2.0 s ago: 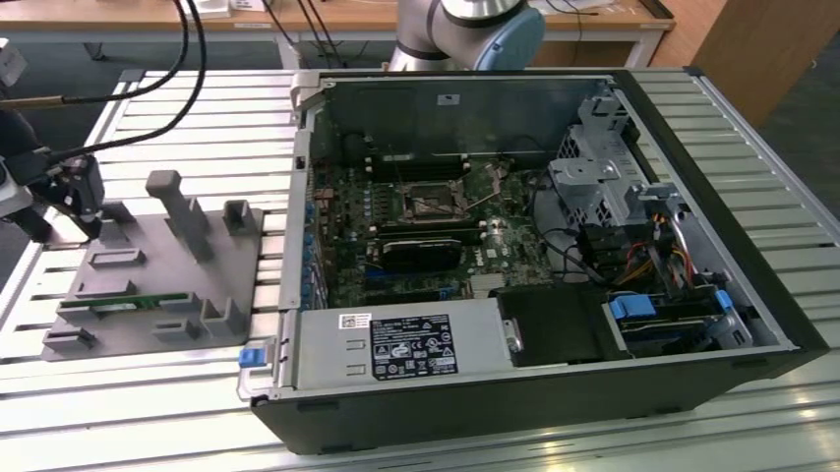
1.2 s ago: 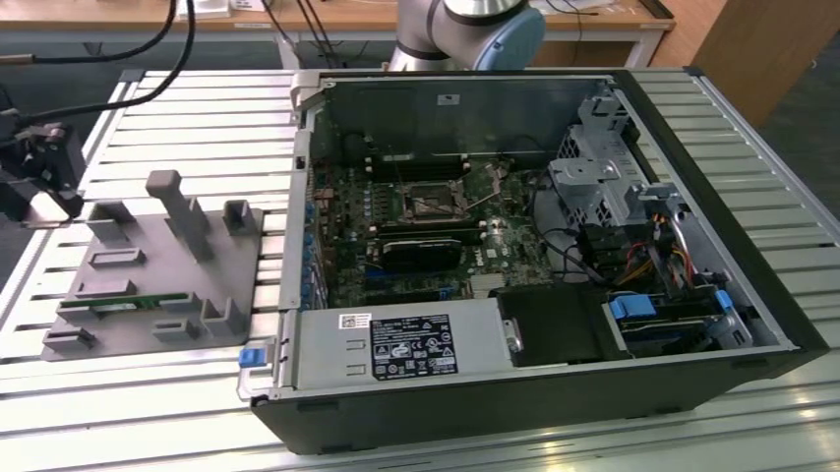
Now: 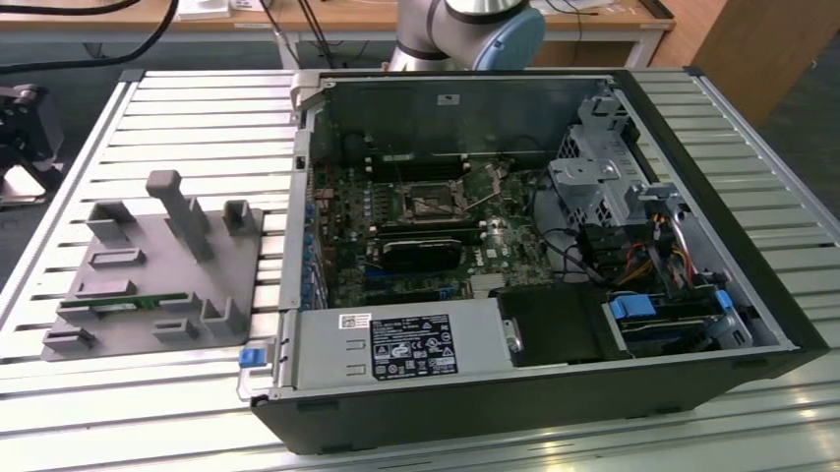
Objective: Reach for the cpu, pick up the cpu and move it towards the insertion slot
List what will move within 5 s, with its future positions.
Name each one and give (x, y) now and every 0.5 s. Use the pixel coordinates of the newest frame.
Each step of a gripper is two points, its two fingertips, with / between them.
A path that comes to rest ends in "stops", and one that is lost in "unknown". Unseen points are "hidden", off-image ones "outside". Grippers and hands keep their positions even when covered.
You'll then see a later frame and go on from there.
square silver CPU: (18, 185) (11, 176) (4, 167) (1, 160) (0, 154) (0, 152) (3, 149) (8, 147) (14, 144) (18, 139) (23, 134)
robot gripper: (0, 189)/(50, 184) (0, 181)/(42, 176) (0, 172)/(35, 168) (0, 164)/(31, 160) (0, 158)/(27, 154) (0, 156)/(26, 151) (0, 153)/(29, 148) (0, 151)/(37, 146) (0, 148)/(44, 144) (0, 143)/(50, 139) (1, 137)/(54, 133)

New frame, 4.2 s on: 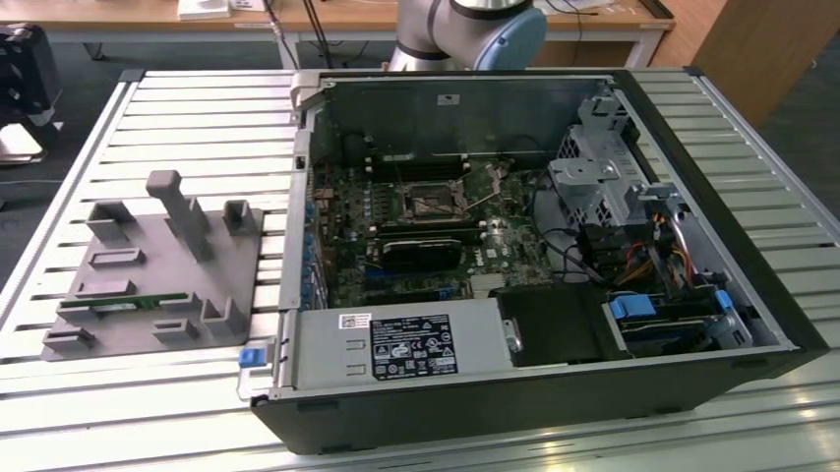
square silver CPU: (16, 143) (20, 137) (24, 131) (28, 126) (41, 123) (59, 122) (79, 121) (97, 120) (113, 119) (125, 119) (137, 119)
robot gripper: (0, 147)/(47, 143) (0, 141)/(52, 137) (1, 135)/(56, 131) (1, 128)/(60, 124) (12, 125)/(73, 122) (31, 125)/(93, 122) (51, 125)/(114, 122) (68, 124)/(130, 122) (83, 123)/(144, 122) (96, 123)/(158, 121) (107, 123)/(169, 121)

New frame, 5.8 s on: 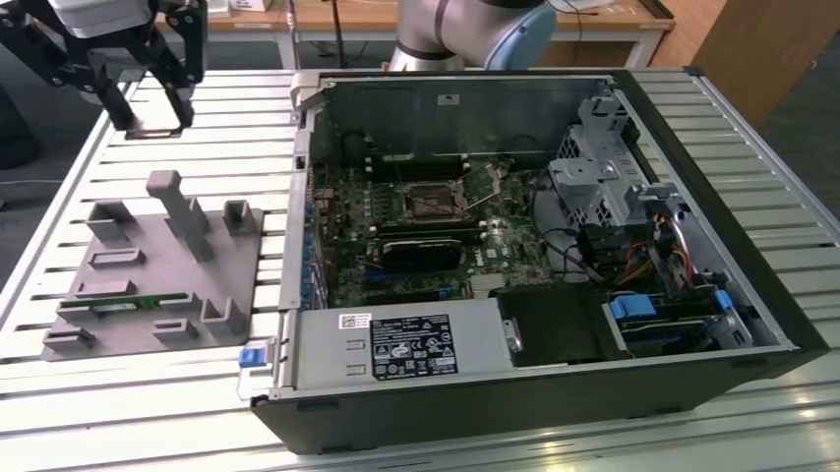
square silver CPU: (155, 118) (166, 118) (179, 118) (193, 117) (207, 117) (220, 117) (236, 116) (254, 115) (271, 114) (286, 113) (302, 112)
robot gripper: (125, 123)/(186, 121) (137, 122)/(198, 120) (150, 122)/(210, 119) (164, 122)/(224, 119) (179, 122)/(237, 119) (193, 122)/(251, 119) (209, 121)/(267, 118) (226, 120)/(284, 117) (245, 119)/(302, 117) (260, 118)/(317, 116) (275, 118)/(331, 115)

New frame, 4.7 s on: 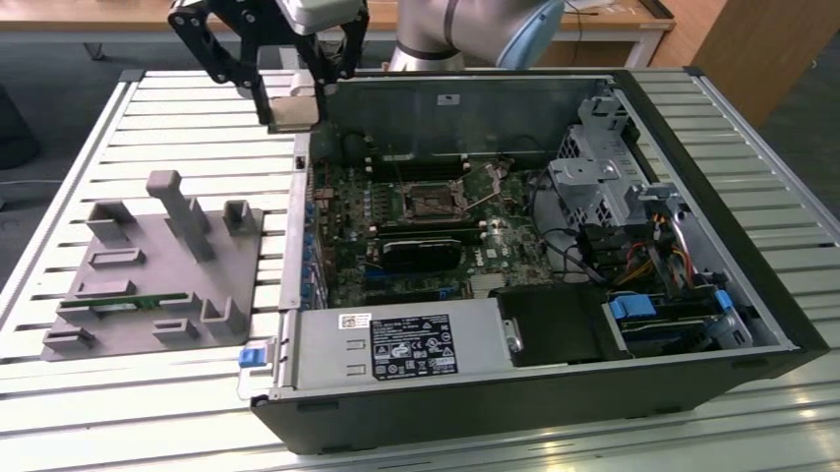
square silver CPU: (293, 113) (307, 112) (324, 111) (343, 110) (362, 109) (381, 108) (396, 105) (407, 101) (416, 96) (425, 91) (431, 86)
robot gripper: (266, 118)/(323, 115) (280, 117)/(337, 115) (296, 116)/(353, 114) (315, 115)/(372, 113) (334, 114)/(391, 112) (353, 113)/(409, 111) (369, 110)/(425, 109) (381, 106)/(435, 105) (390, 101)/(444, 100) (398, 96)/(451, 95) (405, 91)/(457, 90)

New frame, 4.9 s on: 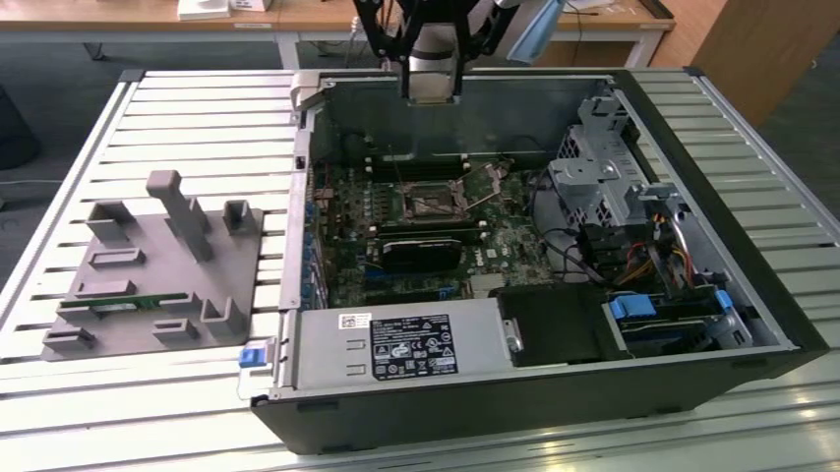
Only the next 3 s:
square silver CPU: (430, 88) (433, 79) (436, 71) (440, 64) (446, 63) (452, 62) (458, 62)
robot gripper: (404, 93)/(457, 92) (408, 84)/(459, 83) (412, 76)/(462, 75) (417, 69)/(465, 68) (423, 68)/(471, 67) (429, 67)/(477, 66) (436, 67)/(483, 66)

